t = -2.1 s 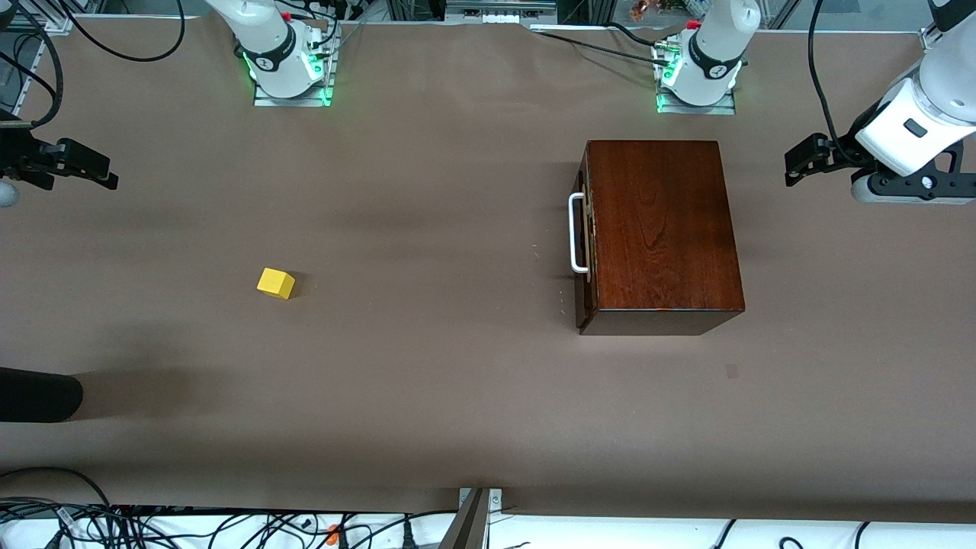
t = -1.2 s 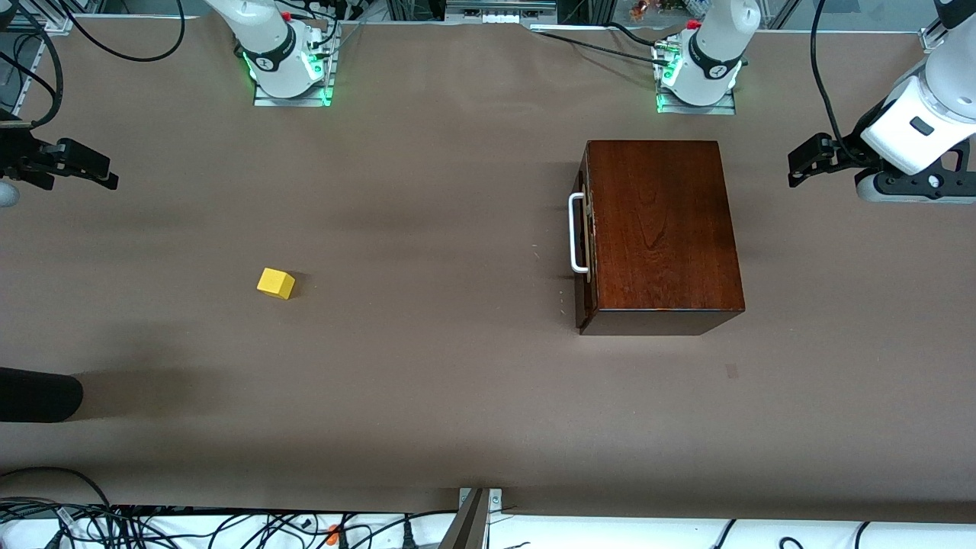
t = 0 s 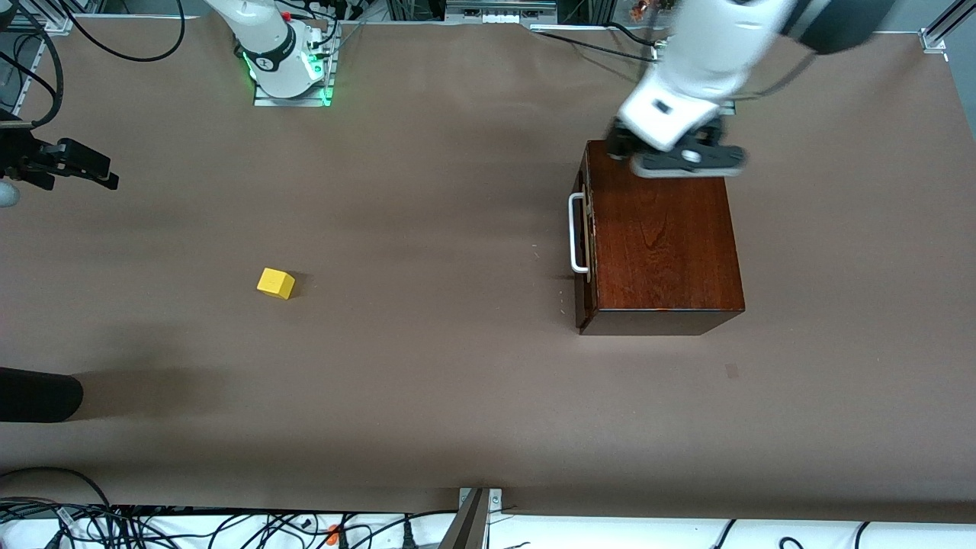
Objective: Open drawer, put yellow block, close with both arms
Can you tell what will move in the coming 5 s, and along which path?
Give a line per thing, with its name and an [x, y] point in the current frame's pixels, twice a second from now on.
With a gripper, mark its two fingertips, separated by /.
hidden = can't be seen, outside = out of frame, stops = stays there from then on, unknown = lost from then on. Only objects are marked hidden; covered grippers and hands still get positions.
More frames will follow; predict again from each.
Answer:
wooden drawer with white handle: [650, 235] [650, 235] [650, 235] [650, 235] [650, 235] [650, 235] [648, 235] [637, 235] [625, 235] [612, 235] [597, 235]
robot's left gripper: [620, 163]/[677, 162] [543, 165]/[595, 161] [535, 198]/[583, 195] [532, 219]/[577, 217] [536, 229]/[578, 226] [536, 234]/[578, 230] [535, 237]/[576, 233] [521, 239]/[562, 235] [507, 239]/[548, 234] [495, 236]/[535, 232] [483, 235]/[524, 232]

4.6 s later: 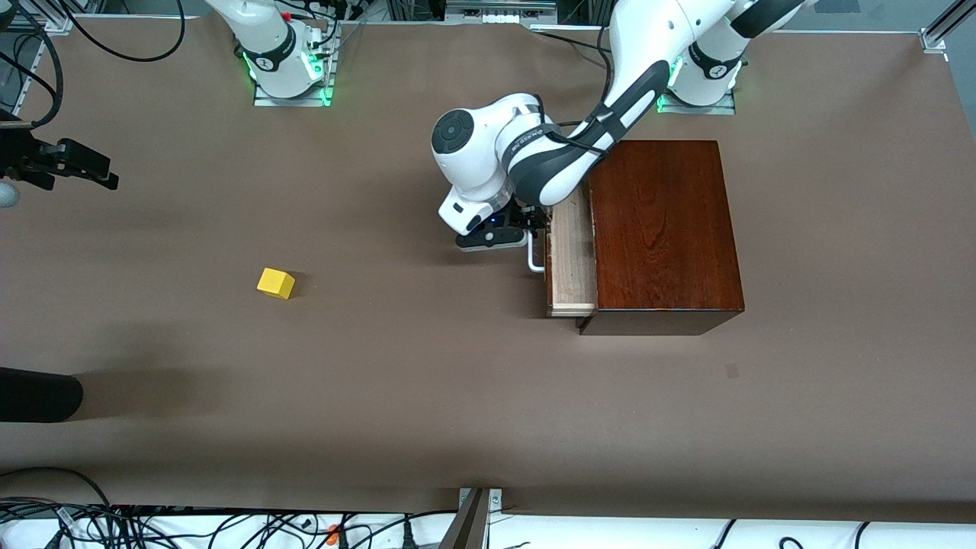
yellow block: [276, 284] [276, 284] [276, 284] [276, 284] [276, 284] [275, 284] [275, 283] [297, 266] [319, 248] [413, 209] [483, 189]
wooden drawer with white handle: [608, 235] [594, 235] [579, 235] [569, 235] stops
robot's left gripper: [492, 236]/[532, 232] [478, 234]/[519, 231] [463, 232]/[504, 229] [451, 230]/[492, 228] [449, 221]/[494, 217] [526, 213]/[580, 208] [593, 224]/[650, 216] [697, 210]/[757, 209] [783, 190]/[843, 192] [789, 195]/[850, 200] [790, 195]/[851, 200]
robot's right gripper: [54, 184]/[114, 184] [57, 187]/[115, 187] [109, 222]/[155, 230] [187, 261]/[225, 279] [234, 275]/[268, 291] [252, 276]/[287, 285] [264, 289]/[285, 293] [263, 293]/[284, 296] [285, 261]/[308, 268] [400, 211]/[419, 229] [494, 180]/[504, 203]

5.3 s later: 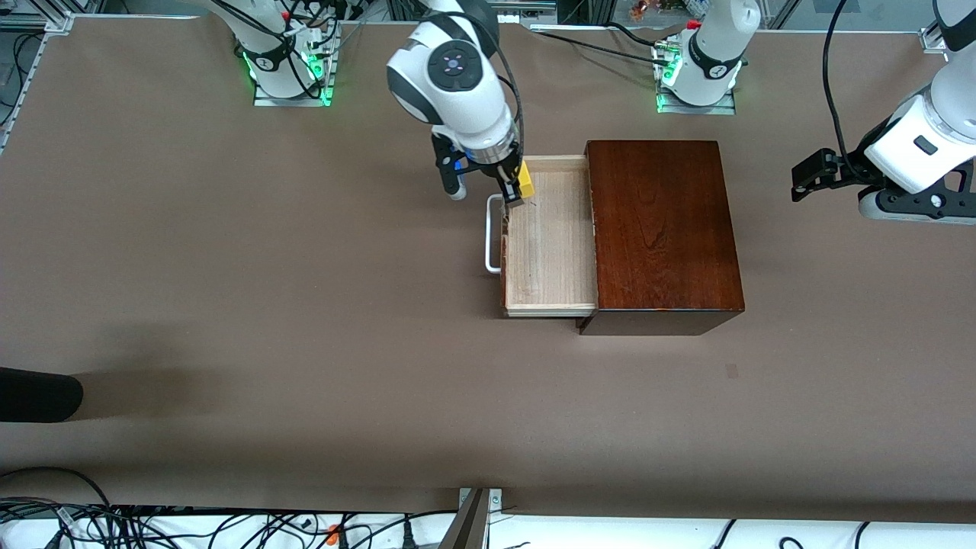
yellow block: [518, 181] [532, 194] [534, 203] stops
robot's left gripper: [794, 196]/[856, 200] [794, 196]/[856, 200] [794, 196]/[856, 200] [794, 196]/[856, 200] [792, 195]/[854, 200] [768, 190]/[830, 198] [700, 182]/[758, 199] [595, 152]/[638, 190] [513, 163]/[531, 209] [492, 189]/[491, 231] [494, 204]/[489, 244]
robot's right gripper: [511, 179]/[518, 201] [527, 191]/[531, 213] [530, 198]/[533, 220] [529, 193]/[534, 232] [504, 189]/[508, 233] [416, 227]/[437, 271] [307, 250]/[346, 282] [135, 243]/[187, 253] [58, 188]/[117, 192] [66, 191]/[124, 194] [65, 191]/[123, 194]

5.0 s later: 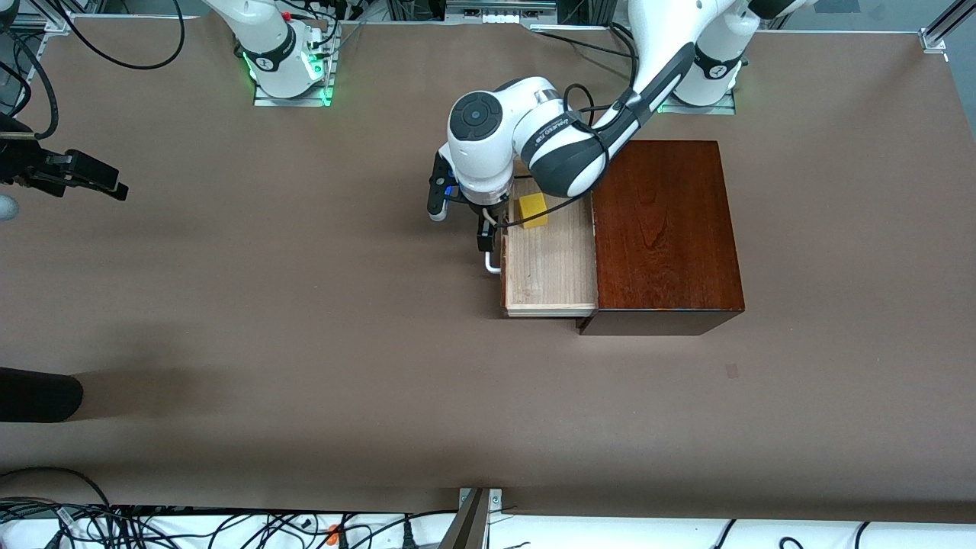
yellow block: [532, 210] [532, 210] [541, 210] [554, 210] [571, 210] [583, 210] hidden hidden hidden hidden hidden
wooden drawer with white handle: [566, 235] [566, 235] [575, 235] [590, 235] [607, 235] [630, 235] [646, 235] stops
robot's left gripper: [494, 204]/[489, 244] [498, 209]/[492, 249] [503, 209]/[499, 250] [523, 211]/[525, 252] [537, 210]/[539, 251] [558, 209]/[562, 250] [581, 209]/[587, 251] [555, 201]/[569, 238] [507, 181]/[542, 206] [568, 192]/[623, 211] [656, 190]/[722, 195]

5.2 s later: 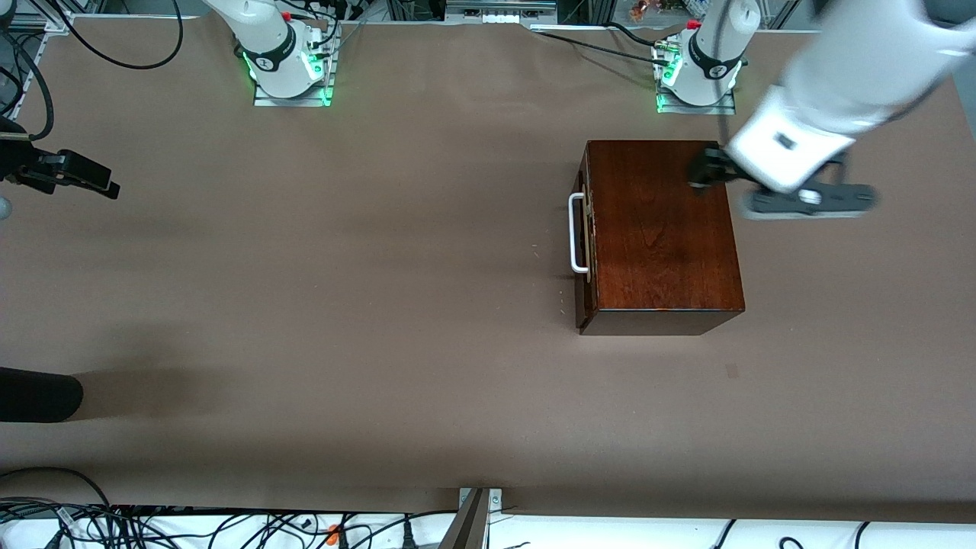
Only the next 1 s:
robot's left gripper: [697, 189]/[762, 188] [786, 193]/[848, 194] [794, 185]/[855, 189]

